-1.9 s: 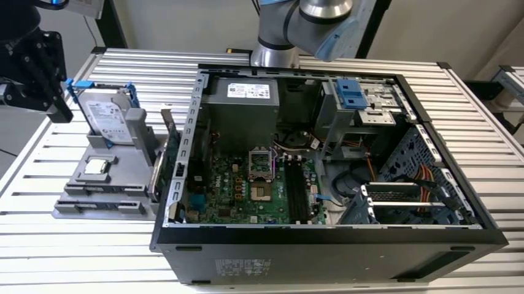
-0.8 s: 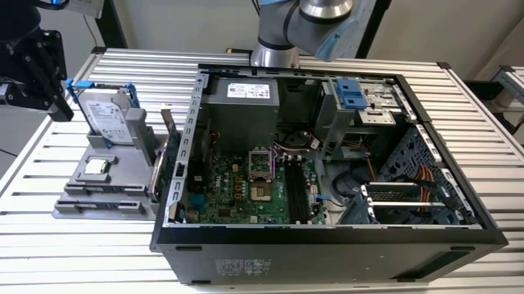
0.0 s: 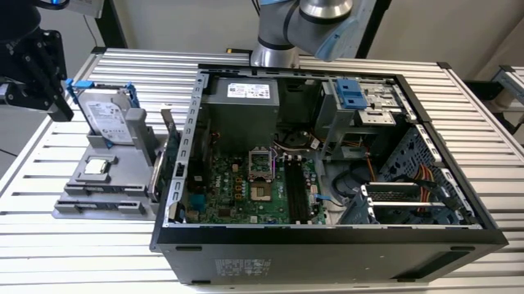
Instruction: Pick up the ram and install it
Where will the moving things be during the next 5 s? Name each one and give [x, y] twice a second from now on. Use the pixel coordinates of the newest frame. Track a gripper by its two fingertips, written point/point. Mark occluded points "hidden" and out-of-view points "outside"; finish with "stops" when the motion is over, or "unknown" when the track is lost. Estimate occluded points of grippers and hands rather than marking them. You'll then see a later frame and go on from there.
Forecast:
gripper: [65, 117]/[65, 117] [65, 117]/[65, 117] [71, 88]/[47, 135] [71, 88]/[48, 135] [71, 88]/[48, 135] [71, 88]/[48, 135] [72, 88]/[48, 136] [72, 90]/[49, 137] [74, 92]/[51, 140] [75, 95]/[53, 143] [76, 97]/[54, 144]

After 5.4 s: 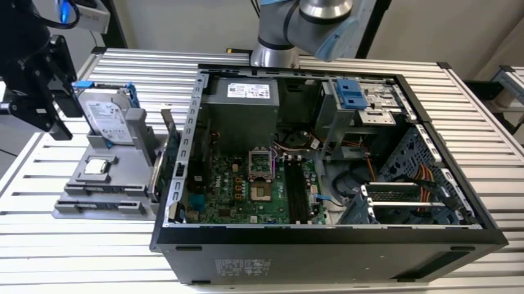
gripper: [77, 98]/[55, 145] [77, 100]/[55, 147] [78, 102]/[56, 149] [78, 105]/[56, 151] [79, 107]/[56, 154] [80, 109]/[57, 155] [81, 110]/[58, 157] [81, 112]/[58, 158] [82, 114]/[59, 160] [83, 116]/[60, 162] [83, 118]/[61, 164]

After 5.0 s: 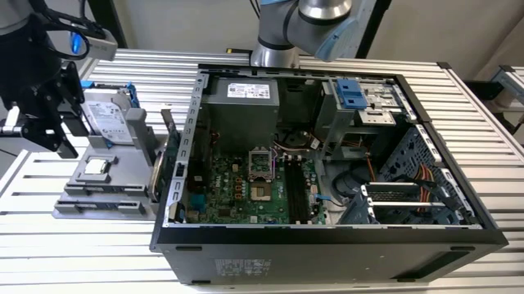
gripper: [83, 118]/[61, 164] [84, 120]/[62, 166] [85, 122]/[63, 167] [86, 124]/[64, 169] [87, 126]/[65, 171] [87, 128]/[66, 173] [88, 130]/[67, 175] [89, 132]/[67, 177] [90, 134]/[68, 179] stops

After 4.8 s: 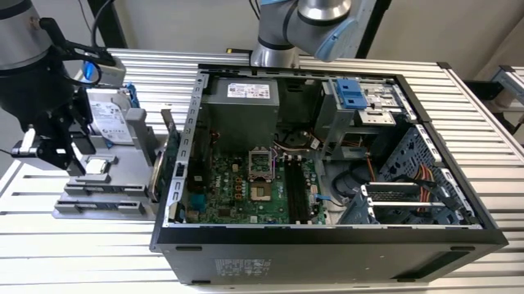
gripper: [91, 137]/[69, 181] [92, 139]/[70, 183] [92, 141]/[71, 185] [93, 143]/[72, 186] [94, 144]/[73, 188] [95, 146]/[74, 189] [95, 147]/[75, 191] [96, 149]/[76, 192] [96, 150]/[76, 194] [97, 152]/[77, 196] [97, 154]/[77, 198]

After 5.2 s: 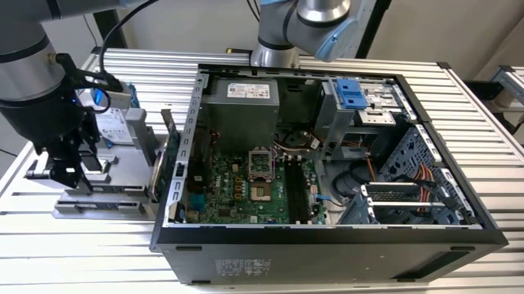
gripper: [97, 155]/[78, 199] [98, 157]/[79, 201] [99, 159]/[80, 203] [100, 161]/[81, 205] [100, 163]/[81, 207] [101, 166]/[82, 209] [102, 167]/[83, 211] [103, 169]/[84, 213] [103, 171]/[85, 214] stops

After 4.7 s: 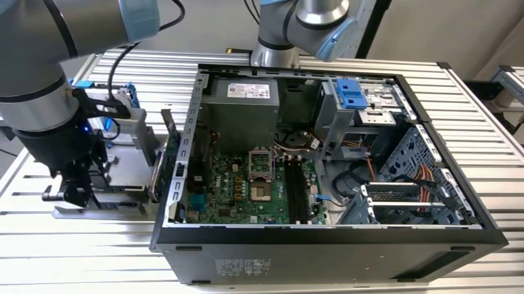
gripper: [104, 174]/[86, 217] [105, 175]/[87, 218] [105, 177]/[88, 219] [105, 179]/[88, 221] [106, 180]/[89, 222] [106, 181]/[89, 223] stops

